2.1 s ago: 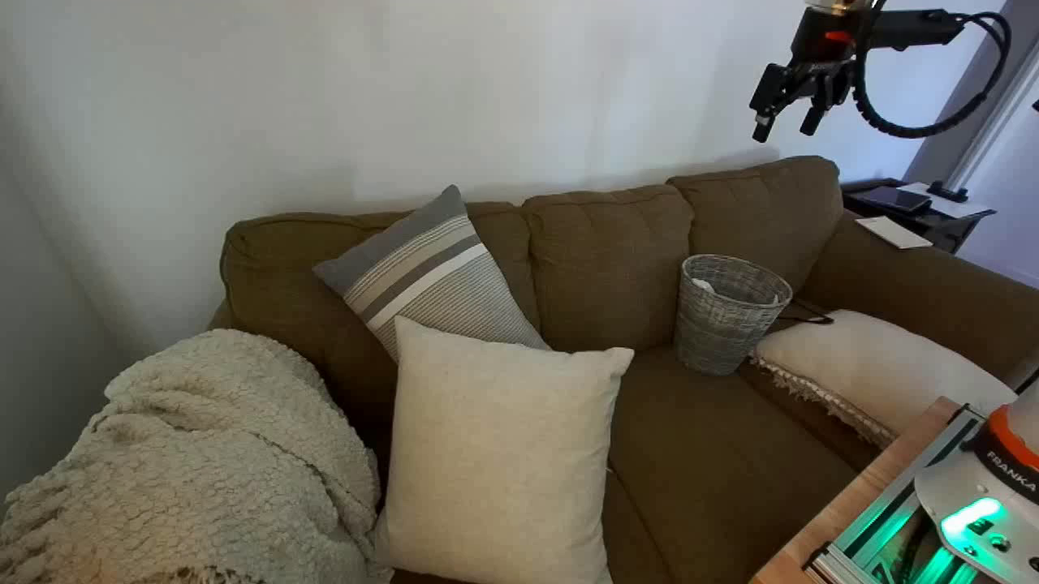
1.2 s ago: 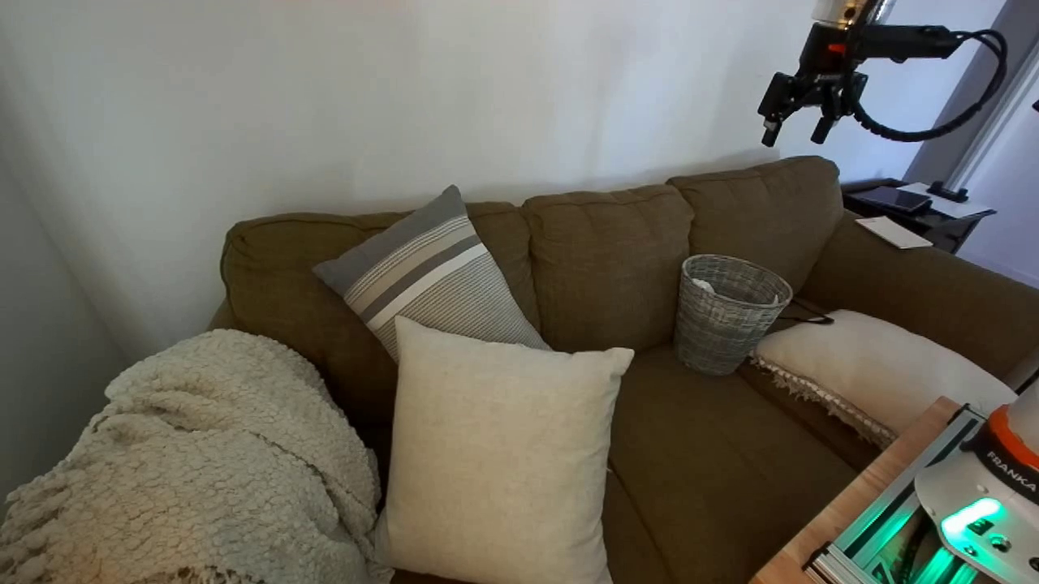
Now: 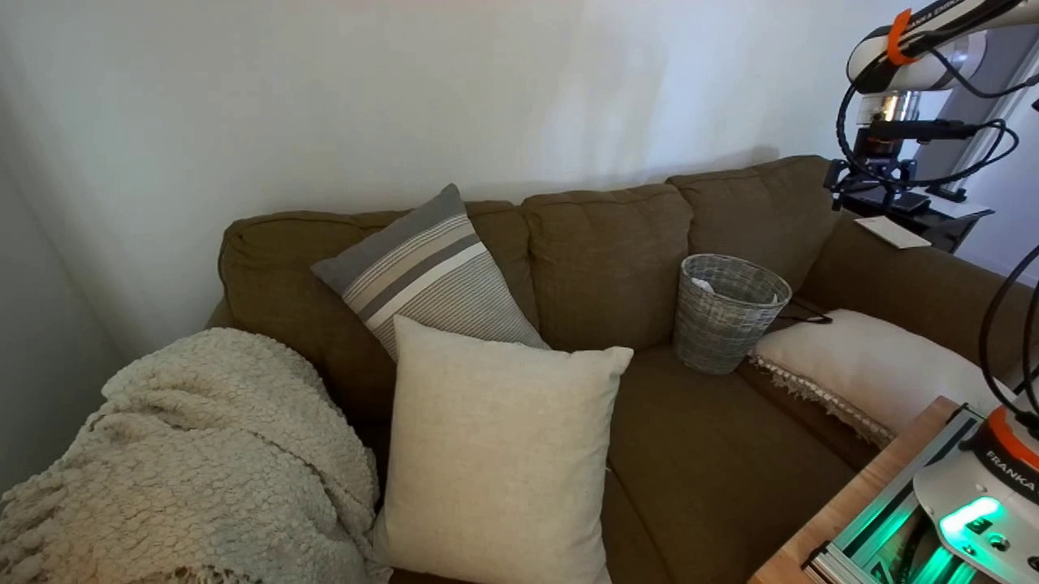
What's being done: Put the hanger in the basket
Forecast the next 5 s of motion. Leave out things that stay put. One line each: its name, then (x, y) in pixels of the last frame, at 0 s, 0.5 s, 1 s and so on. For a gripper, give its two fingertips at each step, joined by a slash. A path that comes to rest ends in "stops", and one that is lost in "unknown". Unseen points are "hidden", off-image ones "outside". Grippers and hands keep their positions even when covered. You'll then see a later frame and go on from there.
gripper: (885, 211)/(839, 211) (879, 222)/(834, 222) (864, 250)/(822, 250) (849, 257)/(811, 256) (847, 278)/(809, 278) (871, 303)/(833, 301) (865, 304)/(826, 301) (852, 303)/(815, 300) (840, 319)/(804, 315) (848, 322)/(813, 317) (839, 333)/(815, 330)

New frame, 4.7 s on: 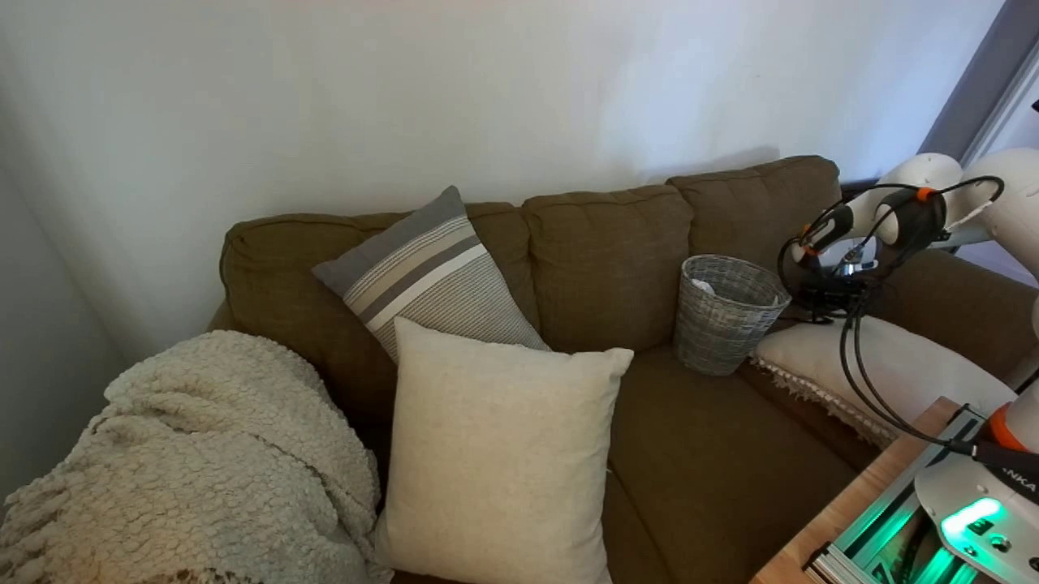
black clothes hanger: (789, 313) (789, 316) (791, 308) (793, 303) (788, 312) (780, 321) (795, 306) (828, 273) (828, 245) (813, 219) (807, 219)
gripper: (852, 326)/(818, 321) (829, 333)/(814, 332) (822, 317)/(820, 317) (836, 307)/(833, 307) (815, 321)/(813, 320) (791, 349)/(788, 348) (814, 337)/(811, 336) (869, 284)/(867, 282) (858, 219)/(856, 217) (849, 201)/(847, 199) (818, 217)/(816, 215)

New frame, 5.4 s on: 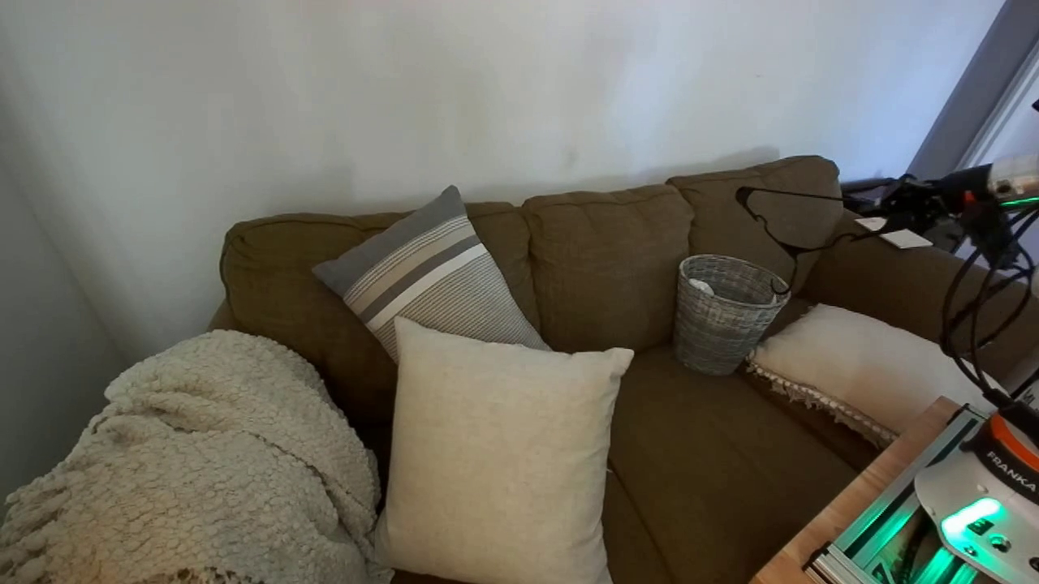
black clothes hanger: (802, 219) (848, 219) (838, 235) (820, 229) (821, 241) (818, 247) (808, 237) (802, 245) (800, 265) (780, 280) (760, 287)
gripper: (860, 216)/(859, 214) (927, 209)/(925, 207) (912, 223)/(910, 222) (889, 214)/(887, 213) (889, 196)/(887, 194) (869, 212)/(867, 211) (865, 195)/(863, 193) (867, 198)/(865, 196) (858, 230)/(856, 228) (814, 242)/(813, 240) (811, 267)/(802, 246)

